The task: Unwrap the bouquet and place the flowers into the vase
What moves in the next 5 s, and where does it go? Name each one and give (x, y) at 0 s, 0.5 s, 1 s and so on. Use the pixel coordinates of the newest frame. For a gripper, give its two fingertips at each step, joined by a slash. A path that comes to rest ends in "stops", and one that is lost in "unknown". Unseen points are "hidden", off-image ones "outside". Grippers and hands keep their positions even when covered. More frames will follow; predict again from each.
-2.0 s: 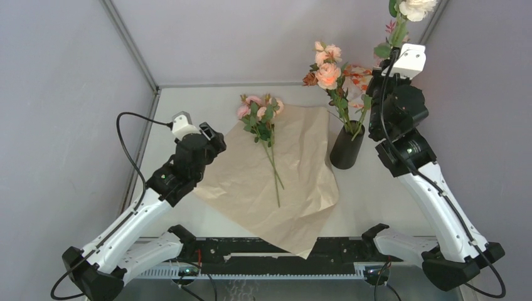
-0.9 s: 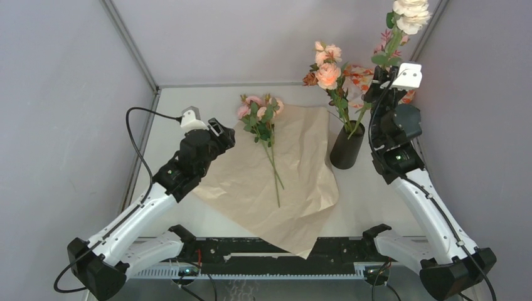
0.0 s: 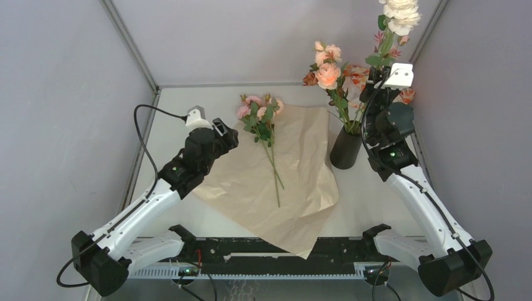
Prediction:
white rose stem: (386, 52) (367, 75) (353, 88) (352, 93) (351, 99) stops
pink rose stem: (258, 128) (258, 128) (258, 128) (258, 128) (258, 128) (258, 128) (258, 128) (258, 127) (250, 116) (238, 101) (234, 67)
robot's left gripper: (221, 137)/(235, 131) (224, 138)/(238, 132) (234, 144)/(248, 139) (241, 151)/(253, 145) (245, 147)/(257, 141) (257, 133)/(264, 128) (251, 135)/(259, 130) (256, 129)/(257, 129) (254, 131)/(254, 131) (238, 106)/(238, 106) (236, 81)/(236, 81)
robot's right gripper: (376, 67)/(376, 67) (358, 99)/(358, 99) (347, 114)/(349, 114) (353, 119)/(359, 120) (349, 117)/(377, 125) (362, 111)/(390, 119) (356, 114)/(383, 118) (348, 117)/(370, 119) (341, 120)/(364, 120) (333, 125)/(356, 122) (344, 128)/(367, 127)

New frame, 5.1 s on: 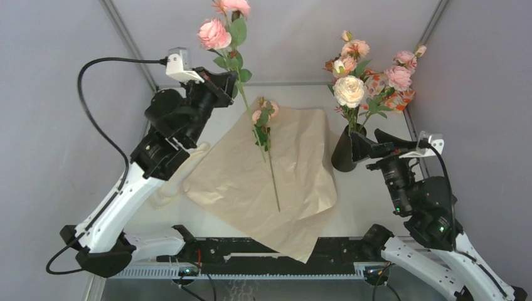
white rose stem: (349, 102) (350, 102) (350, 102) (350, 101) (345, 97) (343, 89) stops
pink rose stem: (234, 55) (294, 48) (347, 43) (366, 40) (353, 41) (360, 55) (362, 73) (364, 92) (364, 96) stops
robot's left gripper: (236, 72)/(236, 72) (296, 67)/(296, 67) (349, 54)/(349, 54) (365, 49)/(365, 49) (354, 46)/(354, 46) (357, 64)/(357, 64) (357, 92)/(362, 94) (339, 101)/(355, 109) (282, 91)/(301, 96) (172, 119)/(189, 108) (157, 137)/(176, 123)
robot's right gripper: (352, 130)/(375, 129) (371, 140)/(392, 141) (389, 146)/(408, 148) (392, 147)/(412, 149) (382, 145)/(404, 146) (381, 144)/(402, 146) (379, 145)/(401, 146) (374, 144)/(396, 144) (335, 128)/(357, 123) (246, 140)/(264, 130) (238, 140)/(253, 135)

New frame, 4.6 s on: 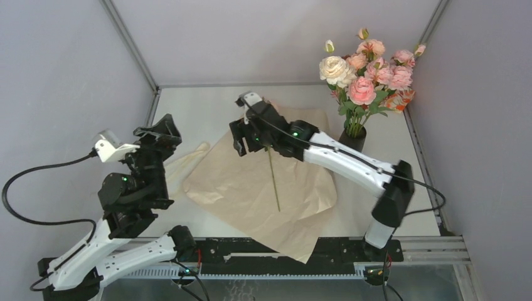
peach rose stem: (267, 139) (267, 139) (267, 139) (266, 139) (263, 132) (262, 88) (291, 64) (345, 56) (398, 49) (399, 60) (387, 78)
robot's left gripper: (155, 128)/(171, 114) (156, 139)/(176, 125) (162, 139)/(184, 125) (169, 138)/(191, 126) (168, 140)/(190, 127) (165, 142)/(186, 129) (167, 143)/(188, 130) (176, 141)/(198, 130) (179, 141)/(201, 130) (180, 140)/(201, 129) (187, 139)/(209, 129)
robot's right gripper: (236, 145)/(253, 136) (243, 134)/(258, 130) (262, 138)/(275, 136) (263, 139)/(271, 138) (263, 139)/(263, 139) (245, 109)/(245, 109) (327, 59)/(327, 59) (409, 49)/(409, 49) (414, 57)/(414, 57) (386, 73)/(386, 73) (374, 94)/(374, 94)

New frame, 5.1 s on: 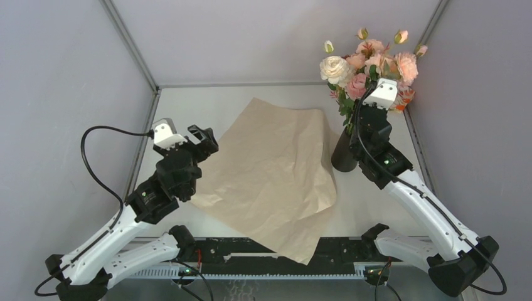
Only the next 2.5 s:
peach rose stem: (384, 84) (385, 98) (388, 102) (392, 102) stops
robot's right gripper: (370, 100)/(370, 100) (362, 113)/(367, 114) (354, 114)/(375, 120) (362, 116)/(390, 125) (389, 117)/(416, 131) (452, 125)/(468, 146)

